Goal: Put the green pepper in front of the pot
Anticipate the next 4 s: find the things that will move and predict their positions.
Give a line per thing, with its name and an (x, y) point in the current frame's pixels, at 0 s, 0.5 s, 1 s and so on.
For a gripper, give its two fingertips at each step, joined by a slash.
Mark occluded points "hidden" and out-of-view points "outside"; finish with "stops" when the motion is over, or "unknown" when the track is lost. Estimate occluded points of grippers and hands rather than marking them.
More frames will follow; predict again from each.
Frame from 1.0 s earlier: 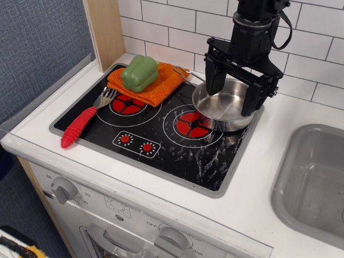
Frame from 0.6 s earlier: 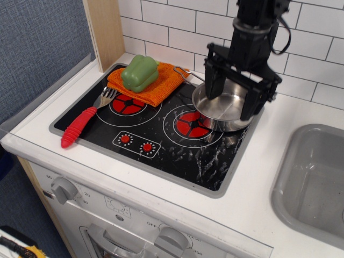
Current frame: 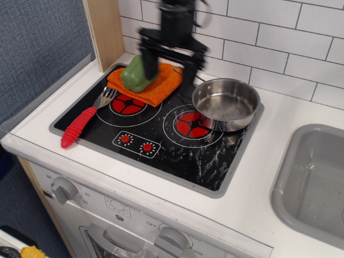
green pepper: (140, 73) (140, 73) (140, 73) (140, 73) (138, 75) (150, 62) (145, 118) (170, 139) (184, 149)
black robot gripper: (150, 78)/(187, 90) (116, 69)/(149, 78) (104, 66)/(135, 74) (115, 77)/(145, 85) (116, 82)/(142, 88) (125, 68)/(154, 77) (117, 123)/(150, 134) (142, 145)/(174, 159) (156, 153)/(188, 169)

